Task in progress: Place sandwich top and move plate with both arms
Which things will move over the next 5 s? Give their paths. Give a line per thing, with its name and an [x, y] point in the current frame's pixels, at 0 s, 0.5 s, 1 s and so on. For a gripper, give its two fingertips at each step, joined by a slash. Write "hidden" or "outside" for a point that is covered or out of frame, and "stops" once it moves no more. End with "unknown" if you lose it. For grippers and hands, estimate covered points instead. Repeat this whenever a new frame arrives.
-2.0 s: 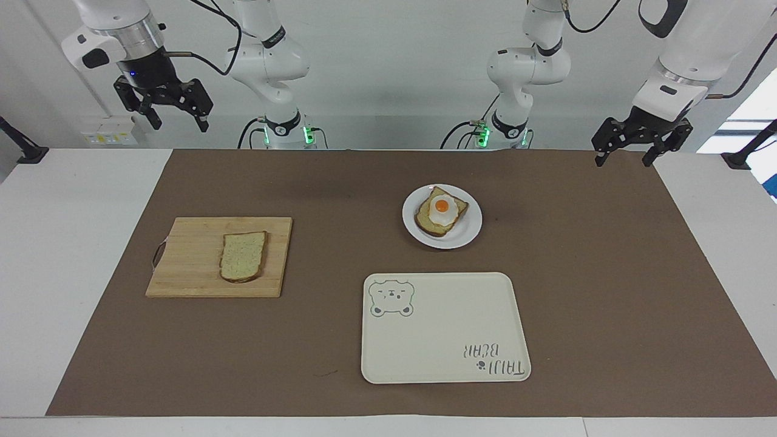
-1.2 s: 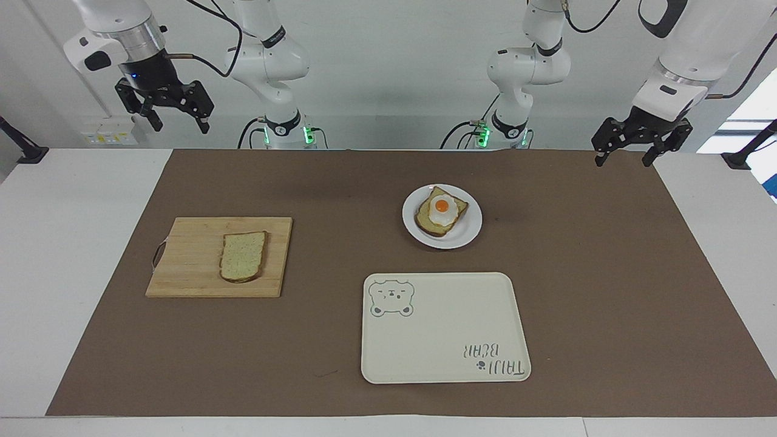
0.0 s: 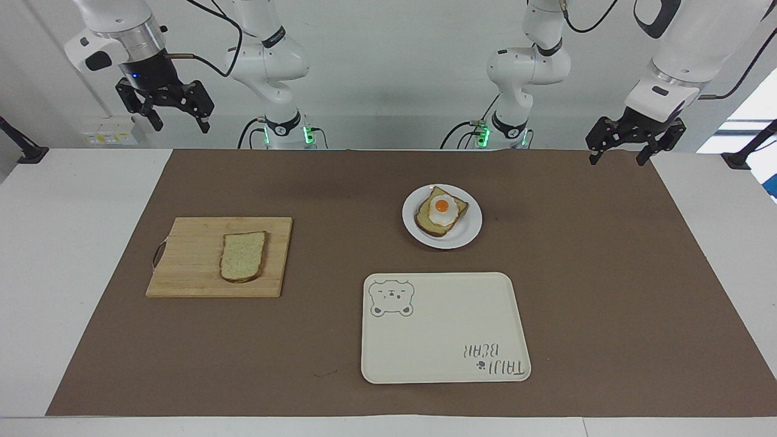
robot's right gripper: [161, 127]/[204, 130] [161, 127]/[204, 130] [161, 128]/[205, 130] [162, 129]/[206, 131] [164, 138]/[208, 140] [166, 178]/[209, 177] [173, 230]/[215, 229] [186, 254]/[226, 249] [193, 267]/[229, 259] [203, 274]/[236, 264] [209, 273]/[241, 263]

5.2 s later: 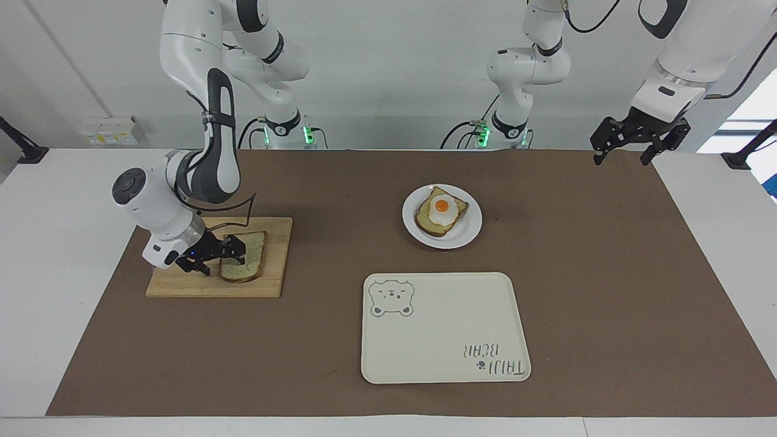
plain bread slice: [243, 256] [243, 256] [245, 256] [245, 256] [246, 253] [251, 244] [259, 230] [297, 221] [333, 212] [368, 193] [393, 184]
robot's right gripper: [209, 272]/[242, 262] [215, 272]/[238, 265] [223, 270]/[229, 268] [225, 270]/[227, 269] [226, 269]/[228, 268] [225, 252]/[227, 251] [238, 238]/[240, 237] [280, 233]/[282, 233] [313, 221]/[315, 220] [350, 204]/[352, 203] [378, 194]/[380, 194]

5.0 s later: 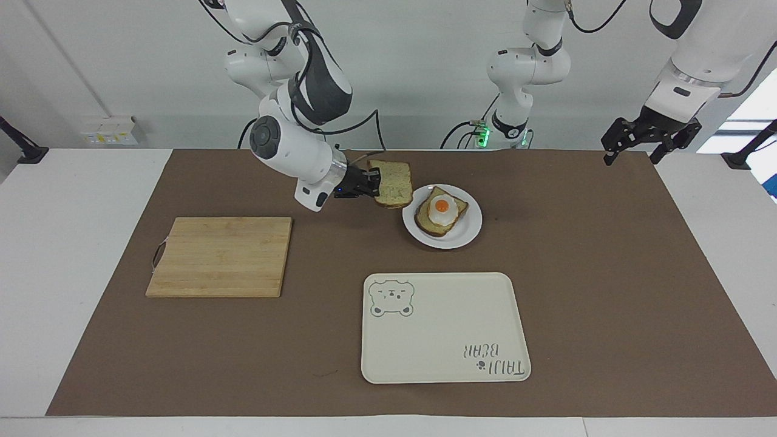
plain bread slice: [391, 183] [420, 188] [440, 202] [444, 207] stops
robot's right gripper: [376, 194]/[378, 194] [402, 197]/[404, 197] [424, 209]/[425, 208] [427, 217]/[429, 217] [429, 217]/[431, 216] [428, 219]/[430, 218] [419, 221]/[432, 217] [380, 241]/[411, 232] [321, 249]/[356, 242] [280, 225]/[319, 222] [242, 187]/[283, 187]

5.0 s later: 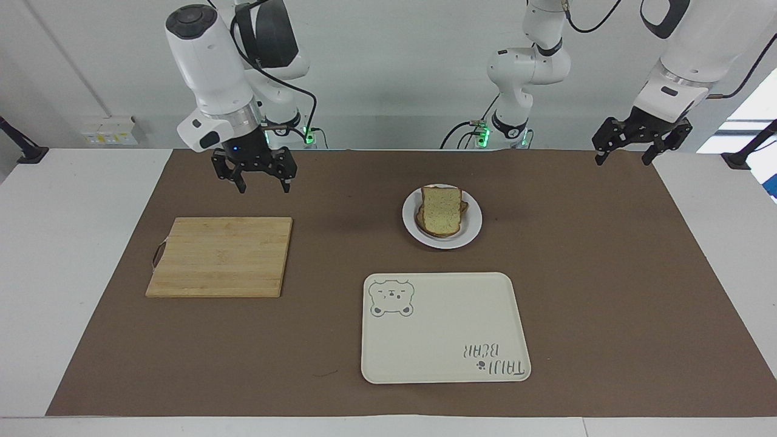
robot's left gripper: [601, 161]/[645, 161] [584, 159]/[626, 162] [568, 154]/[605, 166] [548, 161]/[578, 176] [532, 177]/[554, 196] [515, 201]/[530, 218] [492, 215]/[504, 230] [474, 211]/[484, 225] [468, 213]/[474, 222] stops
robot's right gripper: [245, 190]/[285, 190] [219, 159]/[262, 161] [186, 134]/[229, 139] [164, 130]/[207, 133] stops

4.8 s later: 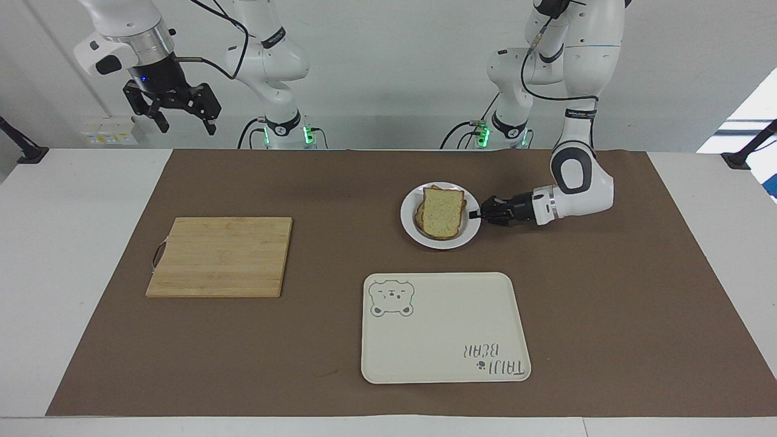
plain bread slice: [443, 212] [449, 214] [457, 223] [464, 246] [464, 274] [462, 294] [458, 309] [455, 319] stops
white round plate: [441, 215] [445, 217] [453, 225] [461, 248] [461, 277] [459, 296] [455, 310] [453, 319] stops
bread slice with fried egg: [439, 211] [444, 212] [451, 220] [458, 242] [458, 271] [457, 290] [454, 304] [452, 314] stops
robot's left gripper: [471, 218]/[471, 218] [476, 217]/[476, 218] [485, 223]/[485, 224] [497, 247]/[497, 247] [499, 274]/[499, 275] [497, 293]/[497, 294] [491, 307]/[491, 308] [488, 316]/[488, 316] [494, 312]/[500, 320] [519, 290]/[535, 302] [565, 256]/[599, 266]

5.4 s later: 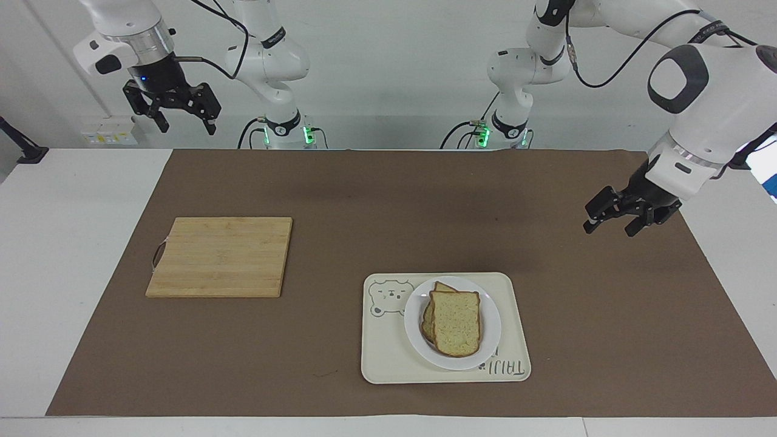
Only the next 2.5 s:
robot's left gripper: [589, 229]/[628, 231] [593, 186]/[633, 185] [584, 157]/[626, 156] [580, 149]/[621, 150] stops

